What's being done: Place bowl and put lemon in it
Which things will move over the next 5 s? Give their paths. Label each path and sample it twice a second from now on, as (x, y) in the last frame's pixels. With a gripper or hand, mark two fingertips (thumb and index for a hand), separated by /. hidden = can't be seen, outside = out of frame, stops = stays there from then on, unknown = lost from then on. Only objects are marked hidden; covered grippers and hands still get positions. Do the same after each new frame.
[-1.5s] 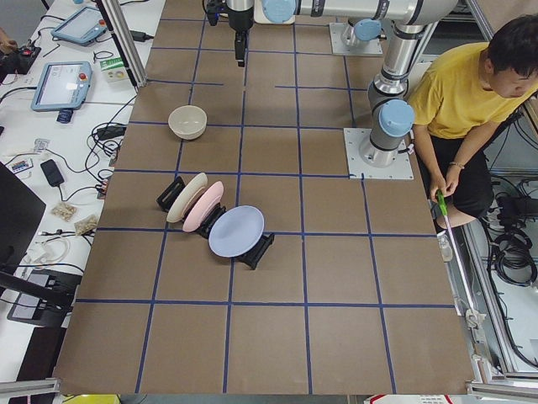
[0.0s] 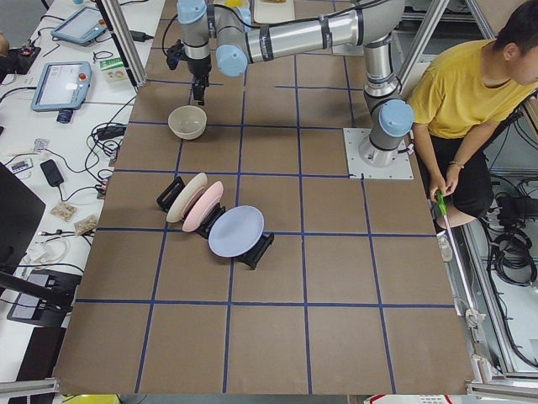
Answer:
cream bowl: (187, 122) (187, 122) (187, 122) (187, 122) (189, 118) (195, 109) (212, 91) (229, 73) (235, 71) (237, 74) (240, 77)
left gripper: (201, 105)/(199, 99) (185, 135)/(186, 127) (184, 140)/(185, 133) (184, 142)/(185, 136) (186, 136)/(186, 132) (192, 127)/(193, 122) (210, 107)/(211, 104) (228, 88)/(229, 85) (231, 84)/(232, 80) stops
hand on the right: (447, 187)/(446, 195) (447, 187)/(446, 195) (447, 187)/(446, 196) (447, 188)/(446, 197) (447, 186)/(446, 196) (453, 176)/(454, 183) (478, 143)/(482, 146) (502, 111)/(510, 108) (506, 104)/(515, 100) stops

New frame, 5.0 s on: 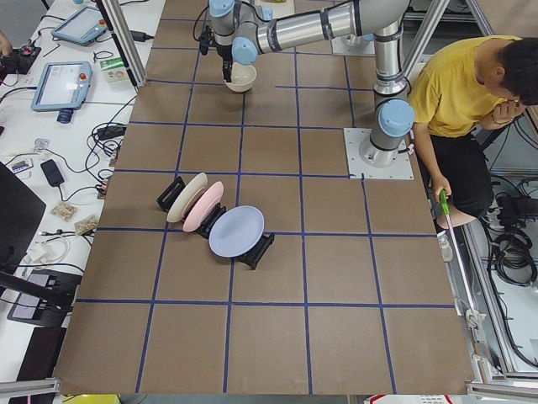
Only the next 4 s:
yellow lemon: hidden (232, 66) (234, 69) (237, 74) (240, 78) stops
left gripper: (228, 82)/(229, 77) (236, 72)/(237, 67) (240, 69)/(240, 64) stops
right gripper: outside (228, 69)/(236, 62) (230, 72)/(238, 65) (233, 78)/(241, 70) (235, 81)/(243, 74) (237, 73)/(243, 67) (238, 65)/(244, 59) stops
hand on the left: (449, 194)/(441, 201) (449, 195)/(442, 202) (445, 182)/(439, 189) (438, 160)/(434, 168) (432, 141)/(430, 149) outside outside outside outside
hand on the right: (504, 104)/(513, 100) (489, 115)/(484, 119) (479, 111)/(470, 118) (471, 97)/(465, 104) (464, 85)/(461, 93) outside outside outside outside

